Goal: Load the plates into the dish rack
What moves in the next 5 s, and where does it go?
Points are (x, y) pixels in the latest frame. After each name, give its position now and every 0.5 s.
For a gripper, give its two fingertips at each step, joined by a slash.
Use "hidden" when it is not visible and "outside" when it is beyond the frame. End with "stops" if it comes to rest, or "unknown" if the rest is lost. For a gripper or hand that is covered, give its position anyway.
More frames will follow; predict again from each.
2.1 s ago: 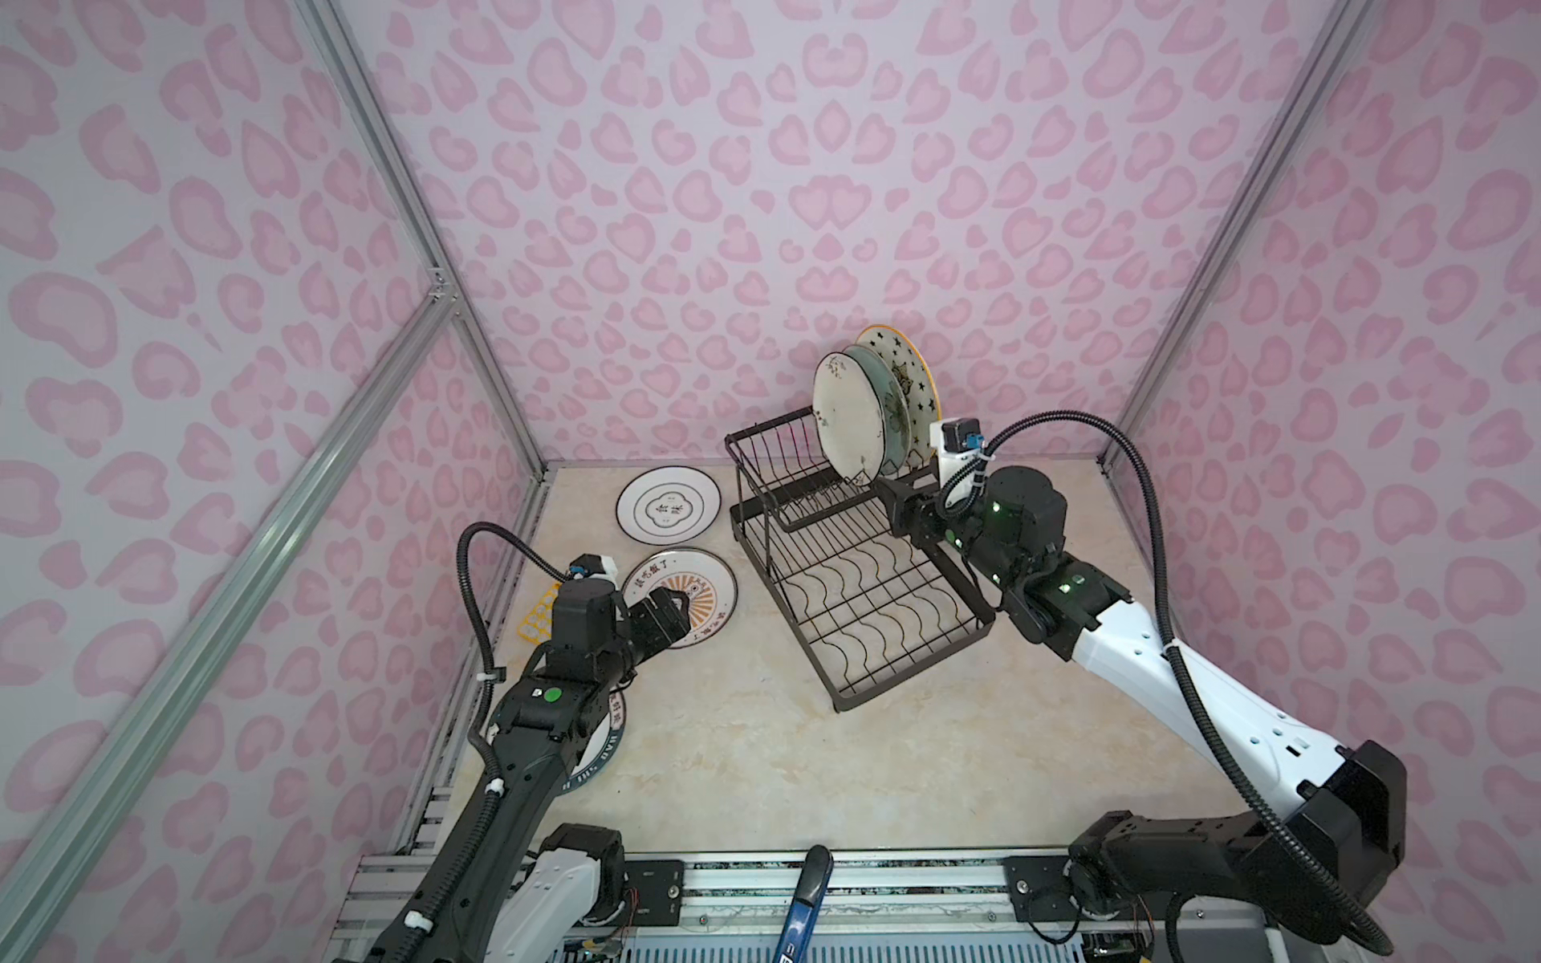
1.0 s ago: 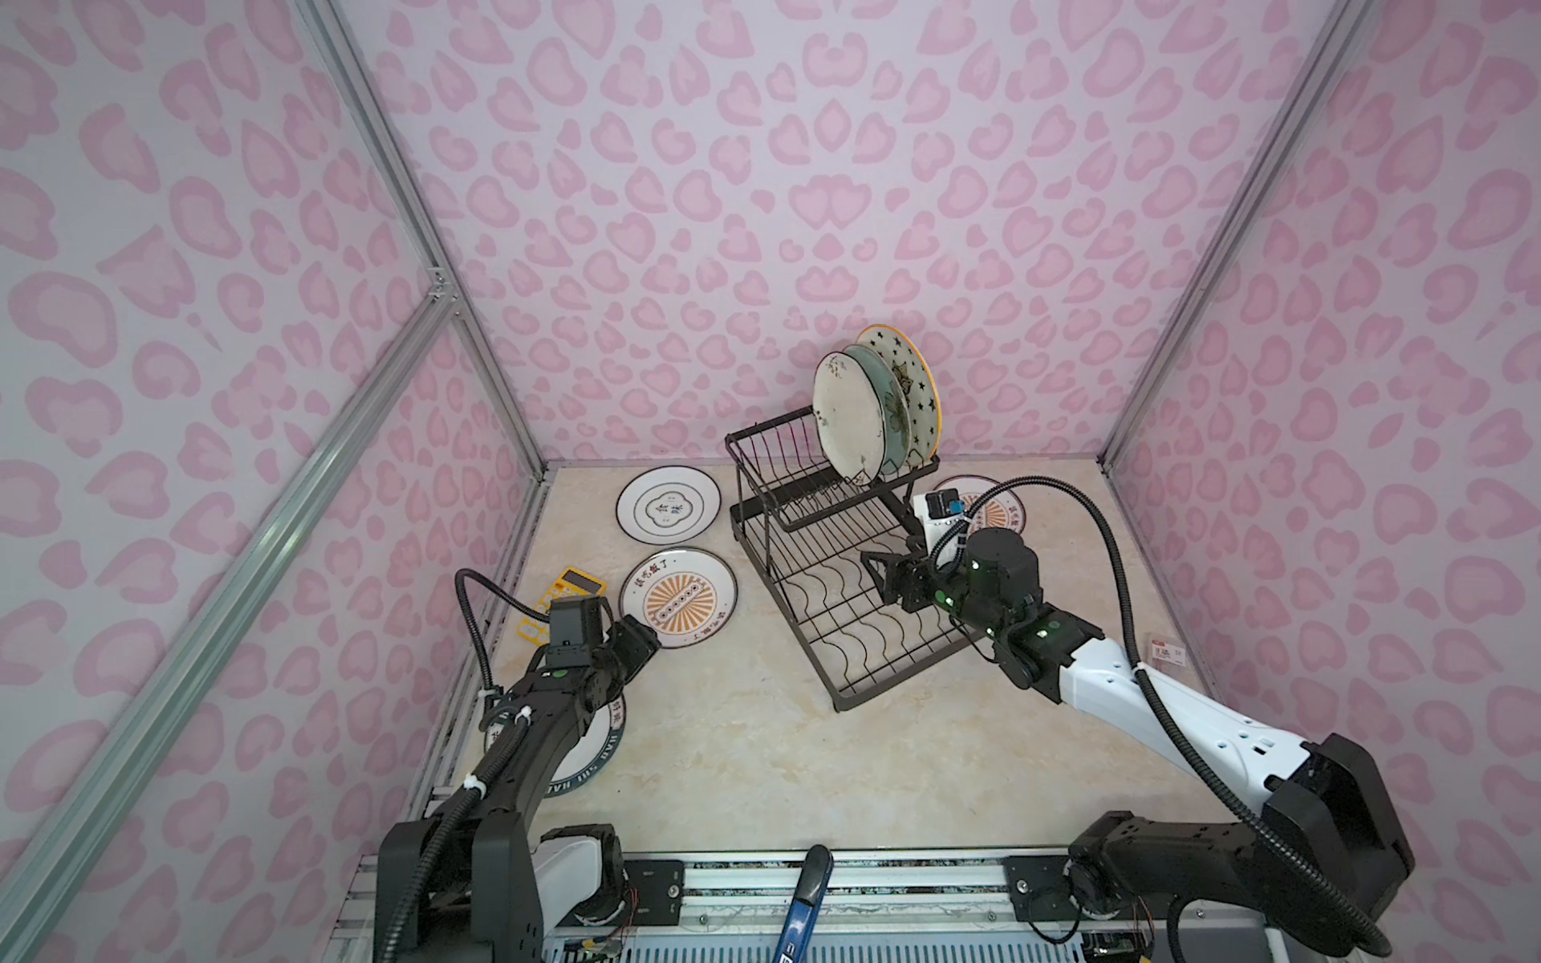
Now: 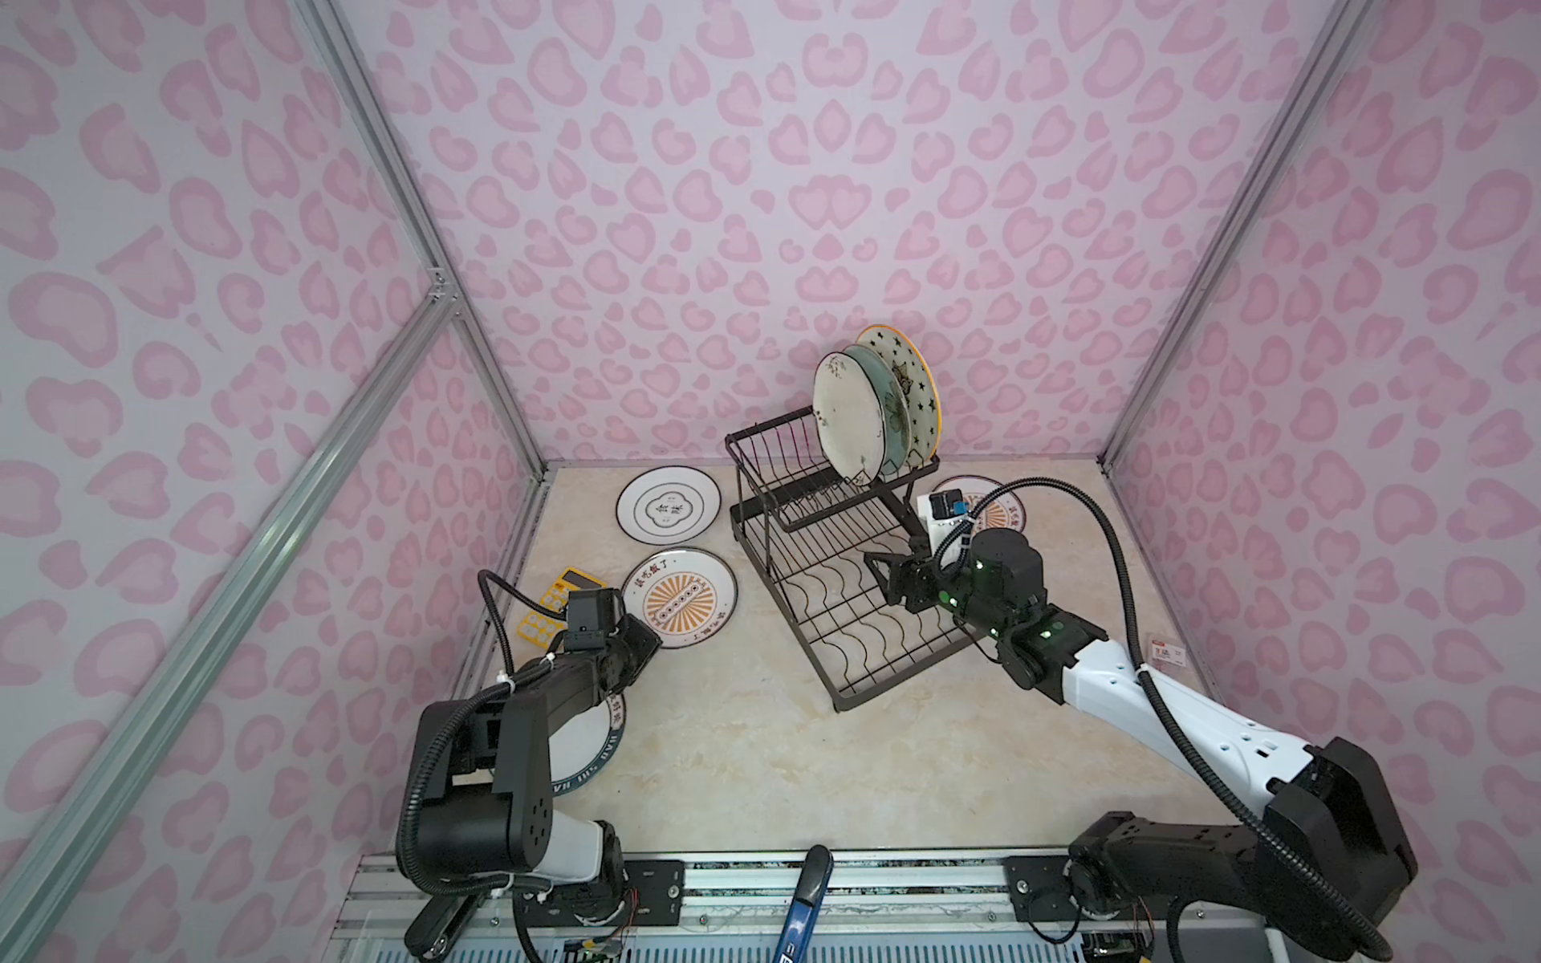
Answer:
white plate with orange sunburst: (679, 597) (679, 597) (688, 588) (687, 596) (688, 603) (710, 606) (747, 607) (782, 605) (791, 594) stops
robot's left gripper: (641, 654)/(656, 634) (643, 645)/(654, 629) (648, 628)/(651, 623) (649, 621)/(650, 618) (633, 629)/(636, 627) (655, 611)/(657, 609) (688, 614)/(691, 612) (722, 599)/(724, 598) (729, 586)/(731, 586) stops
robot's right gripper: (867, 555)/(908, 542) (870, 556)/(910, 543) (871, 557)/(912, 544) (875, 557)/(916, 544) (876, 556)/(917, 544) (864, 564)/(902, 555) (838, 569)/(868, 564) (821, 576)/(843, 572) (824, 578)/(831, 577) stops

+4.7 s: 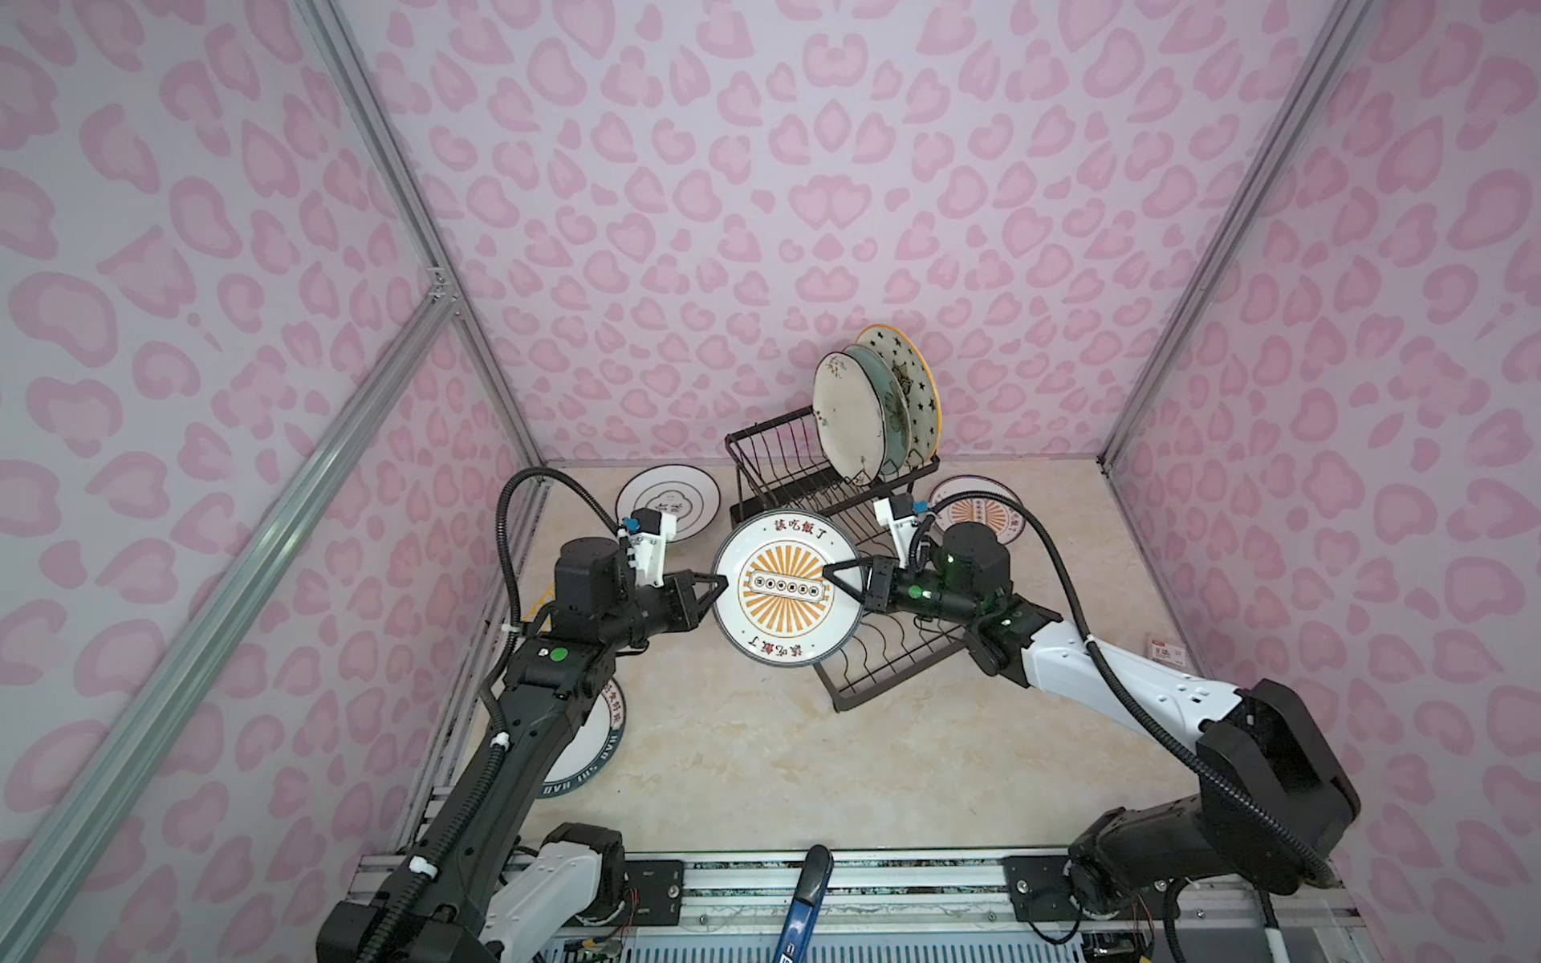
white plate with orange sunburst: (785, 587) (790, 597) (813, 552) (826, 479) (824, 394) (820, 385) (833, 393) (830, 399) (827, 408) (827, 418) (830, 421)
robot's right gripper: (823, 573)/(824, 573) (828, 578)/(829, 578) (856, 554)/(858, 553) (871, 468)/(874, 467) (860, 381)/(863, 380) (853, 373)/(857, 372) (861, 383)/(865, 382) (857, 391)/(861, 390) (854, 399)/(858, 398) (850, 415)/(854, 415) (848, 414)/(864, 410)

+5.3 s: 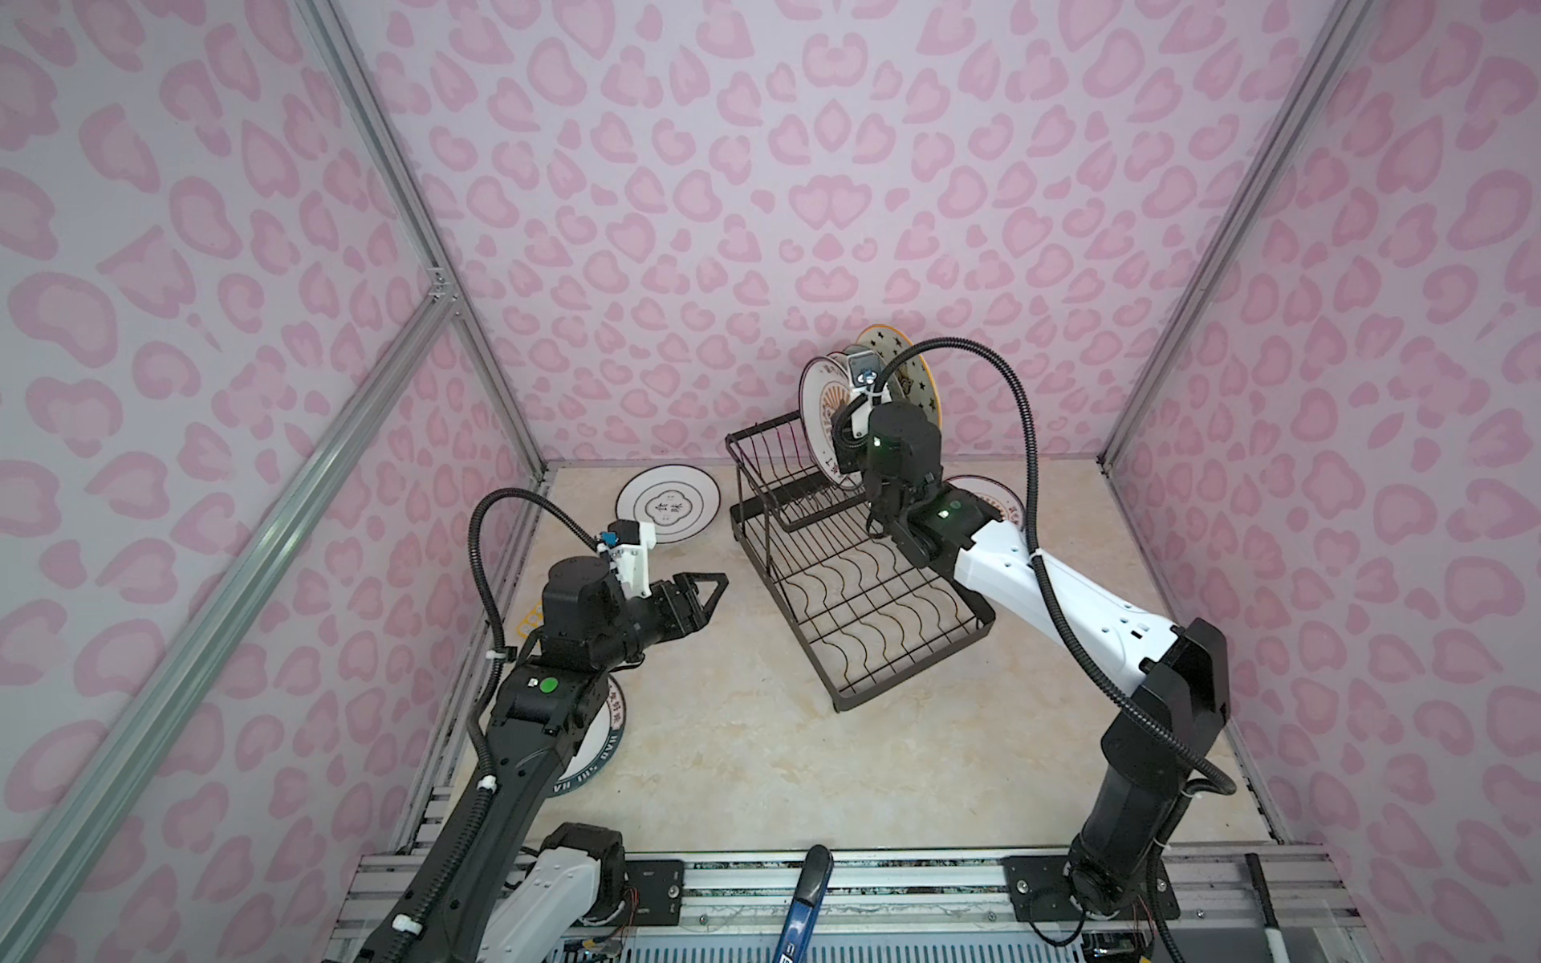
robot's left gripper: (697, 587)/(725, 579) (682, 587)/(714, 575) (663, 587)/(697, 569) (630, 604)/(662, 579) (635, 603)/(659, 575) (643, 580)/(662, 551) (646, 561)/(661, 534) (650, 549)/(660, 525) (651, 540)/(658, 523) stops
robot's right gripper: (846, 401)/(883, 393) (901, 410)/(953, 400) (943, 458)/(993, 452) (979, 487)/(1025, 488) (993, 501)/(1033, 504) (1004, 513)/(1044, 518) (1012, 520)/(1050, 525) stops

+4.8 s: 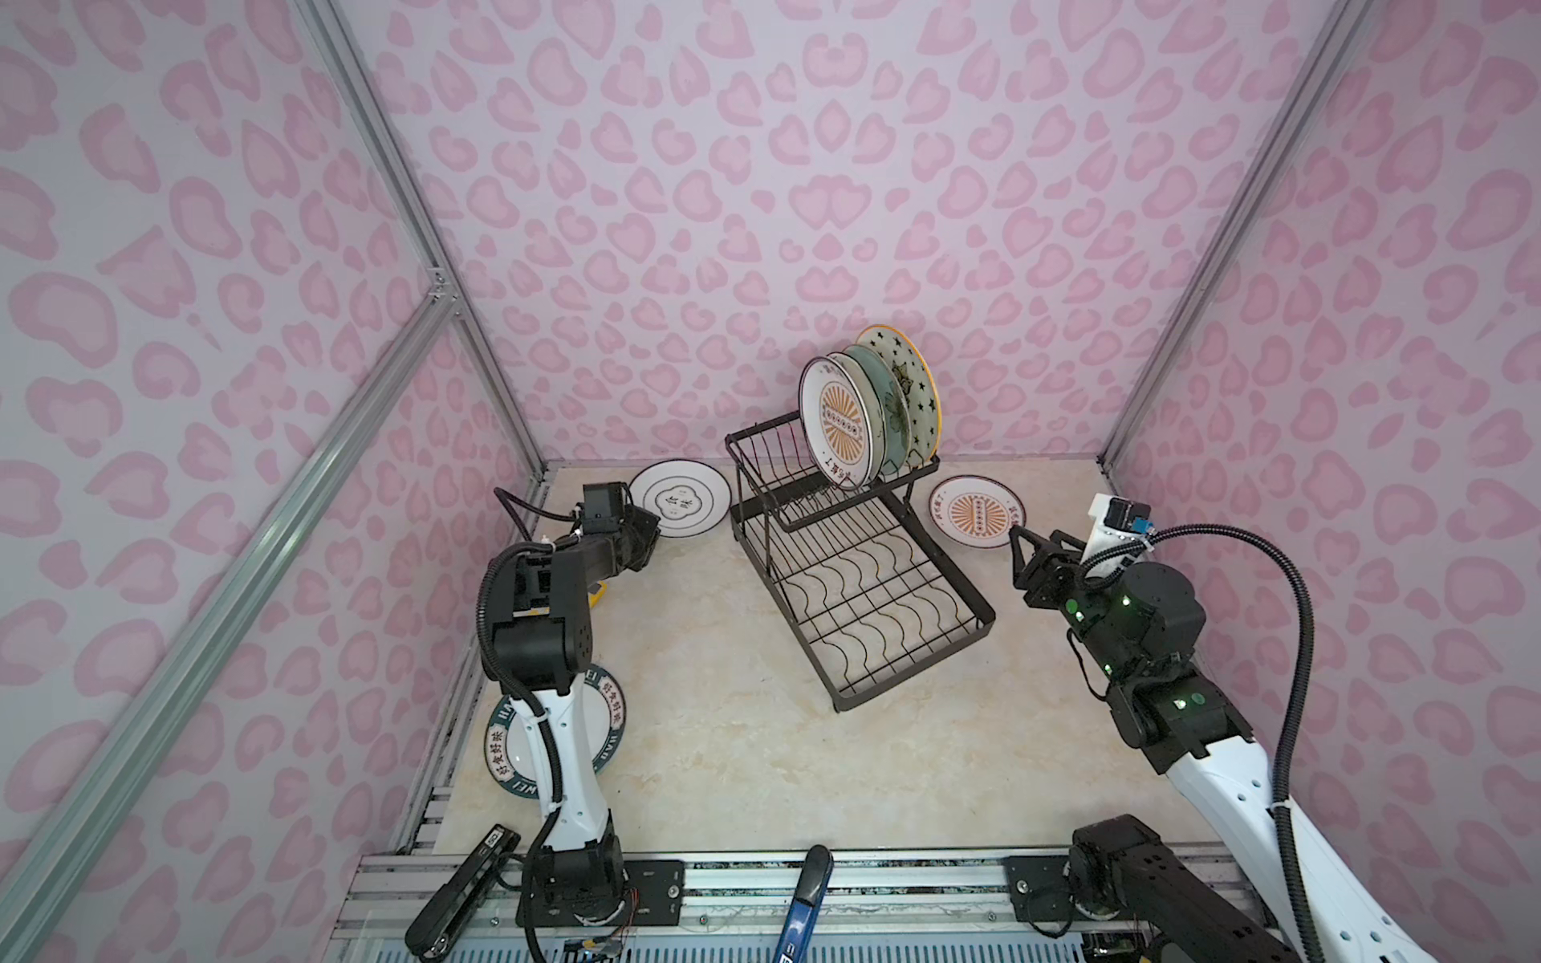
white plate with black characters: (679, 496) (644, 462) (609, 429) (657, 400) (761, 462) (826, 517) (828, 515) (828, 518) (830, 515) (838, 497) (833, 435)
robot's left gripper: (655, 532)/(657, 528) (627, 528)/(628, 525) (574, 463)/(577, 460) (601, 431)/(603, 429) (699, 478)/(702, 477) (761, 522)/(763, 522) (761, 519)/(763, 519) (760, 520)/(762, 521) (758, 522)/(763, 523) (752, 532)/(772, 536) (732, 549)/(758, 553)
robot's right gripper: (1014, 528)/(1051, 534) (1009, 526)/(1045, 530) (993, 519)/(1027, 522) (963, 511)/(995, 509) (931, 492)/(958, 484) (898, 495)/(914, 486) (888, 495)/(891, 494) (876, 503)/(878, 502) (875, 504)/(876, 503) (892, 485)/(894, 484) (883, 423)/(885, 422)

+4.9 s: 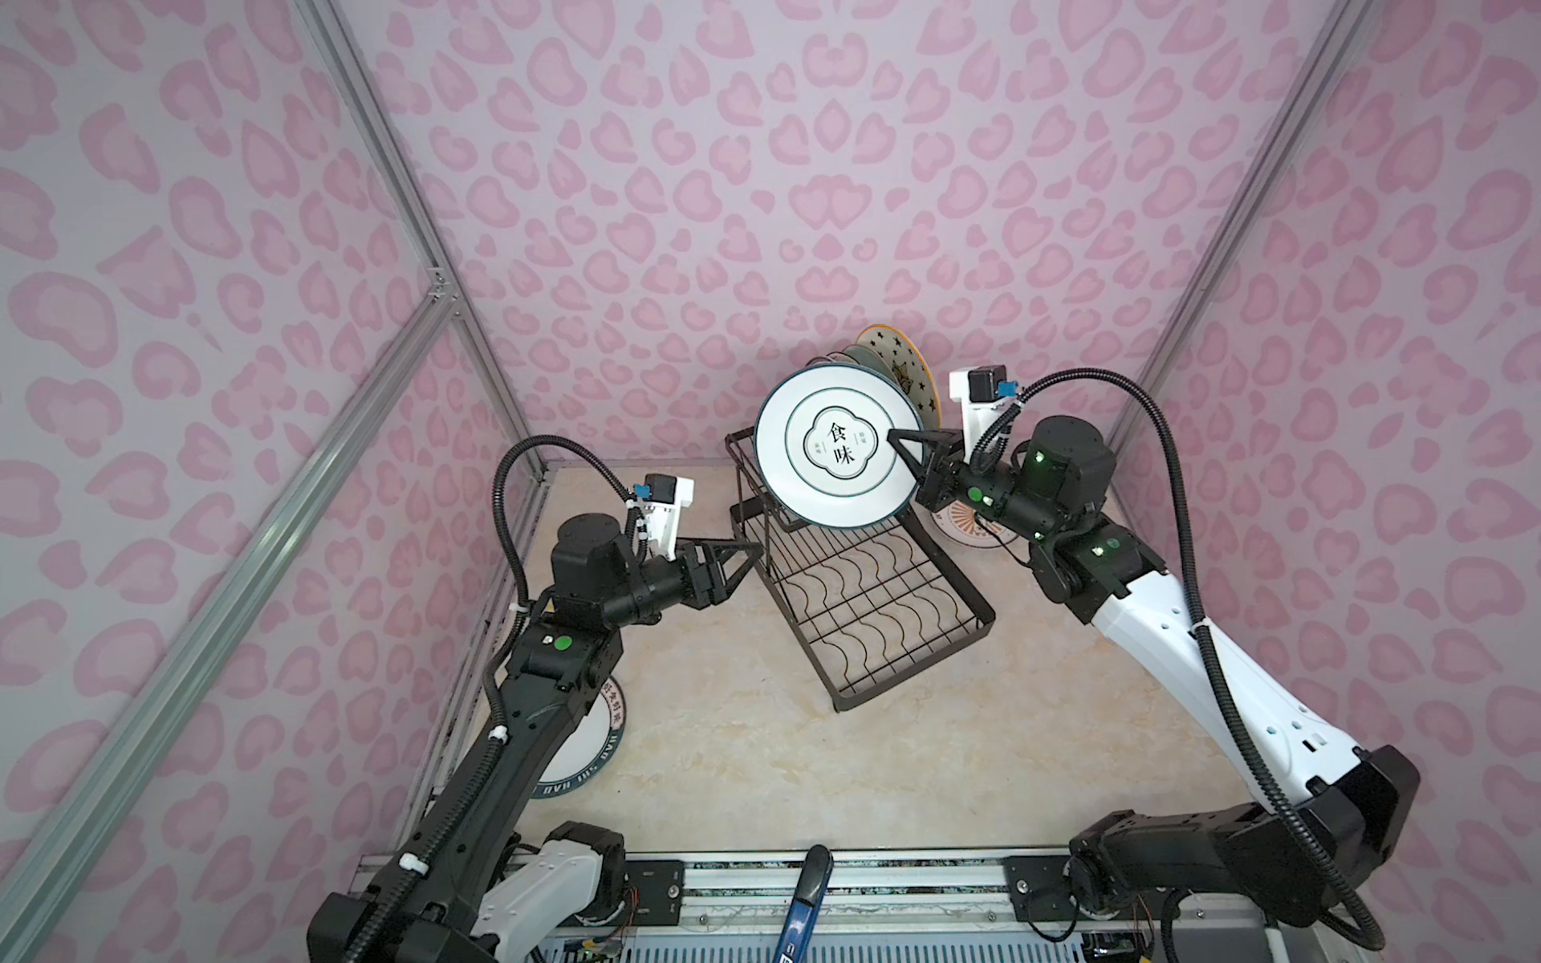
white plate with black characters: (838, 445) (812, 395) (803, 385) (802, 395) (805, 400) (807, 408) (807, 421) stops
robot's left gripper: (737, 545)/(761, 549) (718, 566)/(746, 571) (713, 574)/(742, 580) (710, 577)/(740, 583) (709, 578)/(739, 584) (708, 576)/(739, 583) (707, 574)/(737, 581) stops
robot's right gripper: (890, 433)/(892, 432) (856, 384)/(859, 384) (837, 381)/(840, 380) (830, 390)/(833, 389) (834, 391)/(836, 390) (835, 400)/(838, 399) (834, 409)/(837, 408) (836, 413)/(839, 412) (833, 413)/(858, 406) (870, 394)/(903, 388) (881, 392)/(917, 385)

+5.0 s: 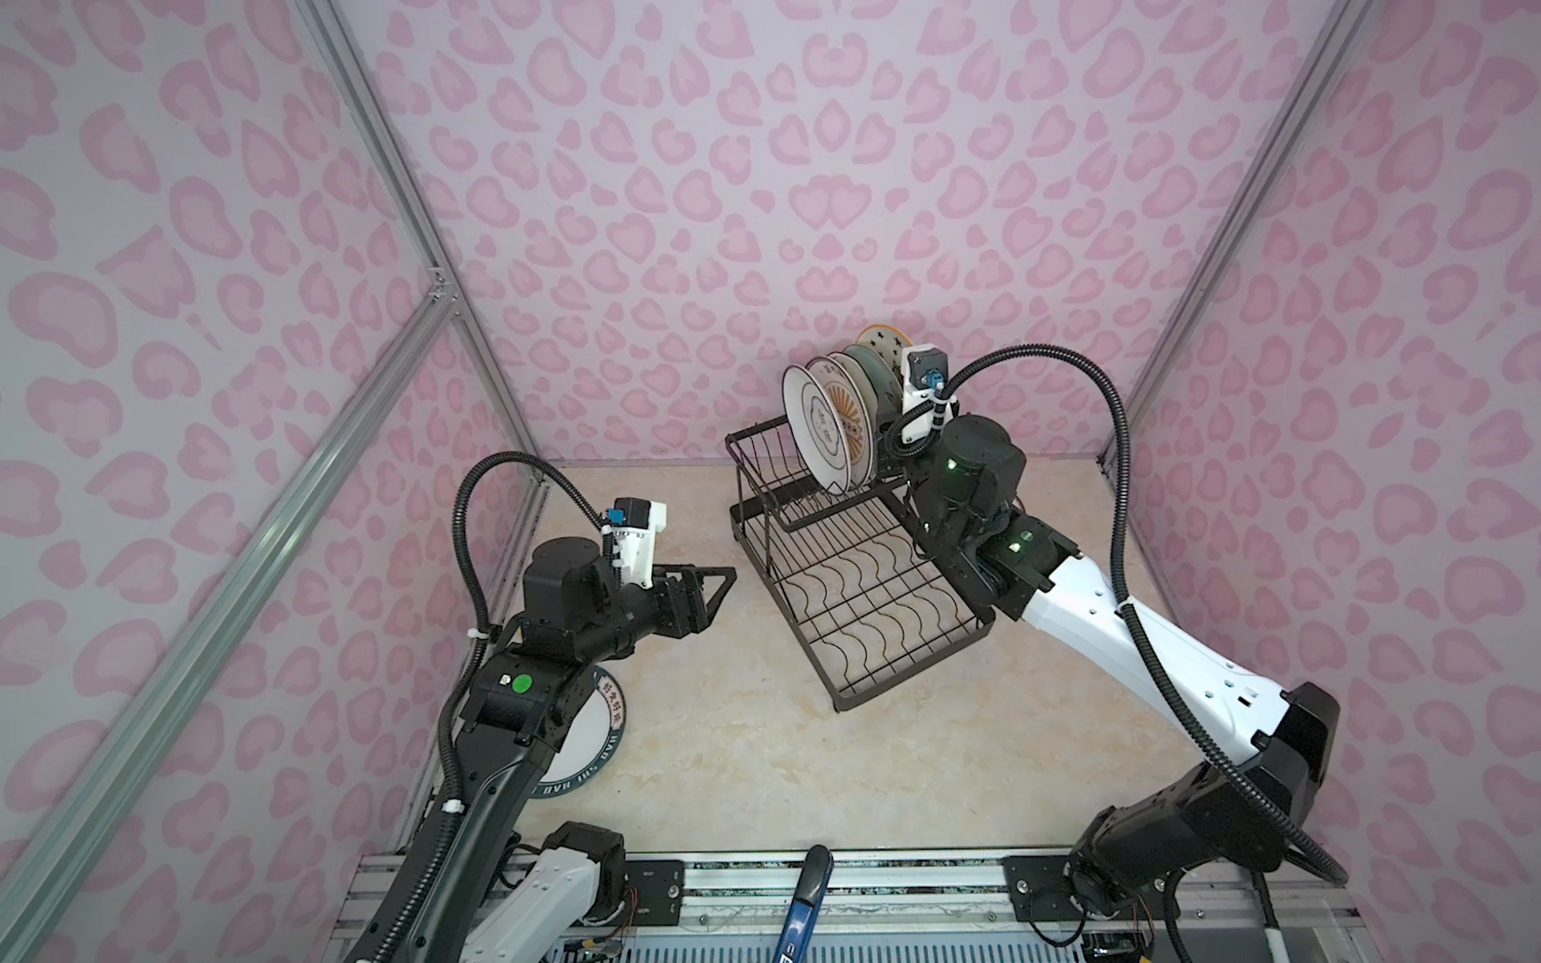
white plate with green lettered rim: (556, 729) (556, 729) (556, 729) (556, 729) (562, 732) (580, 730) (601, 720) (609, 710) (606, 712) (605, 716) (628, 704)
robot's left gripper: (696, 569)/(734, 573) (611, 579)/(651, 559) (568, 590)/(604, 561) stops
robot's right gripper: (881, 392)/(917, 385) (791, 537)/(817, 523) (661, 674)/(683, 654) (620, 713)/(640, 694) (614, 714)/(630, 700) (640, 695)/(654, 684) (665, 685)/(678, 676) (666, 687)/(676, 681) (664, 687)/(677, 679) (655, 683)/(658, 682) (680, 664)/(681, 663)

